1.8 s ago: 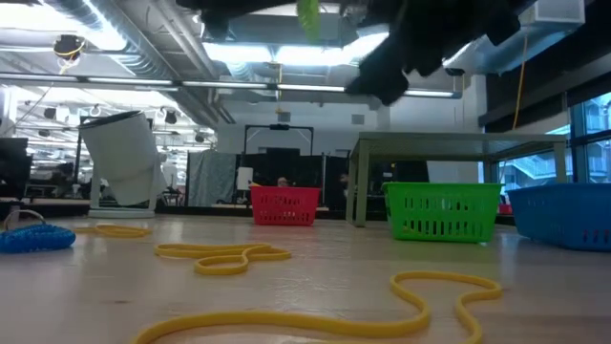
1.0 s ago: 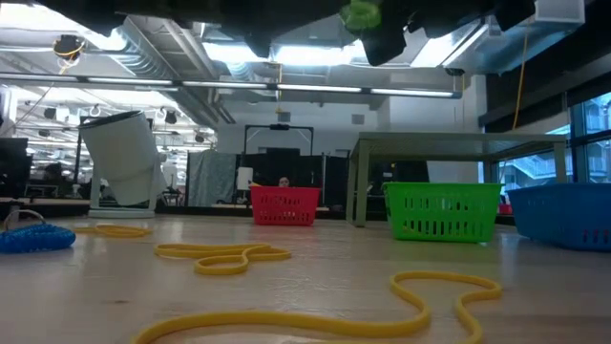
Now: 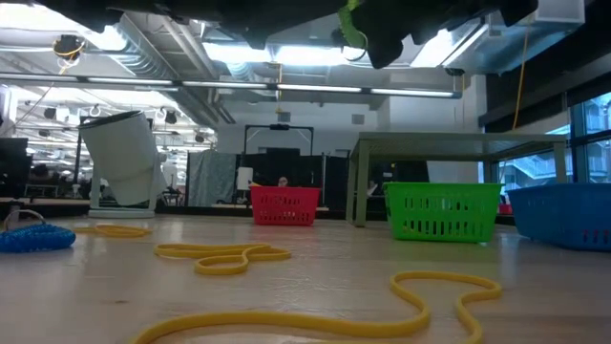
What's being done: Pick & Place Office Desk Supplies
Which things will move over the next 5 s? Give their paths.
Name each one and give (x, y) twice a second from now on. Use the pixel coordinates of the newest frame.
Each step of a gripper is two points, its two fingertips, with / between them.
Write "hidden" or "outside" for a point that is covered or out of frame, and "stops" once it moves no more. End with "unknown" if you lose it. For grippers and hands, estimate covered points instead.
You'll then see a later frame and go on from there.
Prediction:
green coil keychain: (352, 24) (350, 27) (412, 79) (546, 154) (570, 183) hidden hidden hidden hidden hidden hidden
blue coil keychain: (34, 237) (34, 237) (34, 237) (34, 237) (34, 237) (34, 237) (34, 237) (30, 237) (29, 237) (28, 237) (50, 234)
robot's left gripper: (347, 2)/(347, 2) (344, 10)/(346, 7) (332, 42)/(343, 25) (330, 51)/(340, 36) (330, 52)/(340, 35) (325, 68)/(336, 54) (244, 167)/(242, 147) (53, 239)/(36, 224) (54, 192)/(44, 187) (18, 253)/outside (34, 255)/(24, 260)
robot's right gripper: (343, 24)/(333, 38) (338, 31)/(337, 33) (390, 83)/(389, 85) (538, 159)/(538, 159) (584, 190)/(584, 191) (582, 189)/(580, 191) (567, 182)/(562, 188) (506, 131)/(502, 139) (499, 124)/(491, 131) (499, 122)/(491, 130) (494, 118)/(487, 128)

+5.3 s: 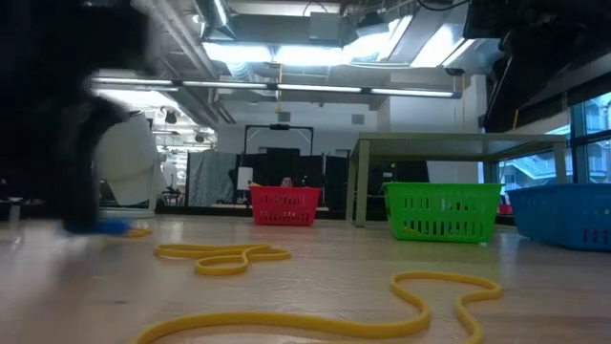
blue coil keychain: (97, 226) (219, 143) (340, 60) (412, 10) hidden hidden hidden (433, 12) (435, 6) (432, 7) (490, 82)
robot's left gripper: (96, 227)/(93, 228) (313, 36)/(314, 34) outside outside outside outside outside outside outside outside (400, 11)/outside
robot's right gripper: (493, 117)/(486, 127) (492, 117)/(486, 127) (492, 117)/(485, 127) (492, 117)/(485, 126) (419, 58)/(421, 76) (404, 56)/(405, 76) outside/(438, 37) outside outside outside (469, 45)/(467, 49)

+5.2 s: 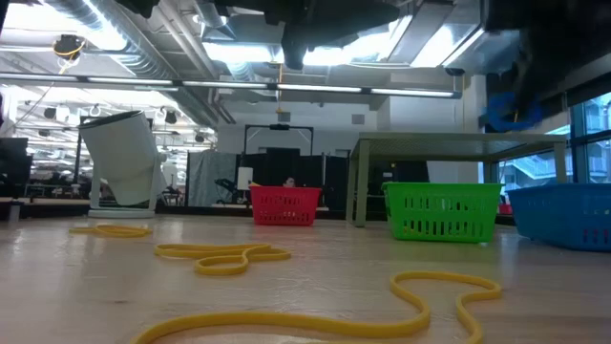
black binder clip: hidden hidden hidden hidden hidden hidden hidden (113, 150) (274, 62) (332, 24) (356, 11)
robot's left gripper: (399, 16)/outside (398, 23)/outside (363, 96)/(378, 69) (84, 157)/(82, 126) outside outside outside (159, 109)/(159, 108) (334, 18)/(335, 17) outside outside
robot's right gripper: (516, 107)/(515, 109) (587, 181)/(587, 181) (585, 187)/(585, 187) (578, 184)/(577, 186) (565, 180)/(566, 184) (535, 171)/(540, 175) (507, 157)/(513, 162) (455, 100)/(457, 113) (416, 53)/(416, 71) outside/(381, 10) outside/(365, 25)

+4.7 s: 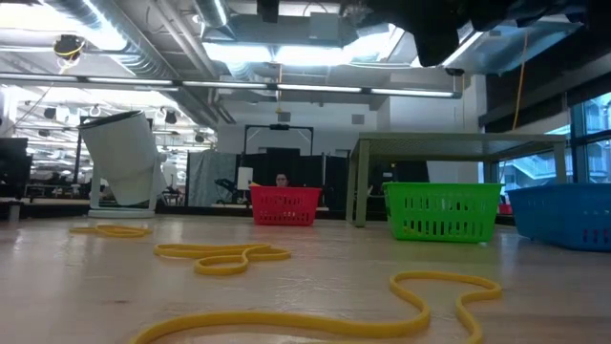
black binder clip: (355, 10) (356, 11) (357, 10) (379, 44) (416, 101) (411, 174) (413, 180) hidden hidden hidden hidden
robot's left gripper: outside outside outside outside (325, 19)/(347, 8) (324, 22)/(346, 12) (322, 19)/(344, 4) (360, 65)/(380, 33) outside outside outside
robot's right gripper: outside/(373, 11) outside/(364, 19) (370, 2)/(369, 7) (374, 21)/(374, 22) (417, 120)/(417, 120) (428, 189)/(429, 189) (430, 200)/(432, 202) (427, 197)/(432, 201) (421, 161)/(422, 171) stops

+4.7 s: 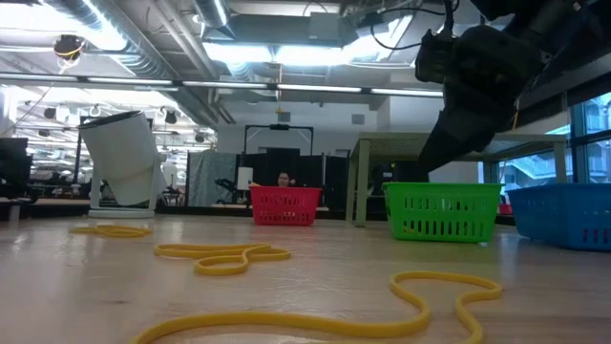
robot's left gripper: outside outside outside outside (258, 3)/(258, 2) outside outside outside outside outside outside
robot's right gripper: (422, 161)/(422, 170) (420, 159)/(419, 168) (418, 156)/(417, 166) (400, 126)/(401, 140) (380, 55)/(375, 78) outside outside outside outside outside (391, 38)/(391, 38)

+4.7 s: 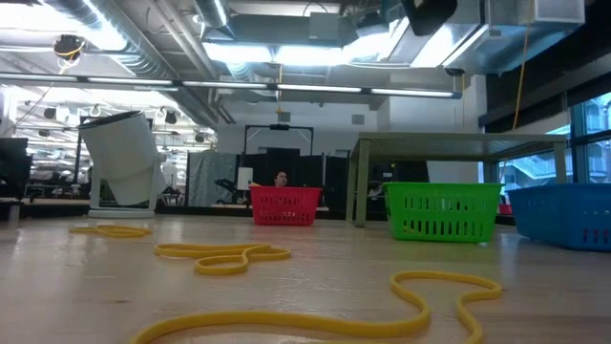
yellow rubber band: (111, 230) (111, 230) (111, 230) (111, 230) (111, 230) (111, 230) (112, 229) (113, 229) (191, 170) (288, 98) (367, 38)
robot's left gripper: outside outside outside outside (242, 63)/(247, 23) (118, 159)/(123, 161) (90, 225)/(109, 234) (90, 240)/(95, 242) (137, 200)/(137, 200) (269, 71)/(269, 71) outside
robot's right gripper: outside (405, 84)/(405, 84) (422, 153)/(422, 153) (426, 191)/(426, 191) (423, 191)/(427, 190) (407, 181)/(416, 182) (407, 182)/(417, 182) (410, 183)/(418, 184) (422, 159)/(429, 164) (395, 81)/(394, 100) outside

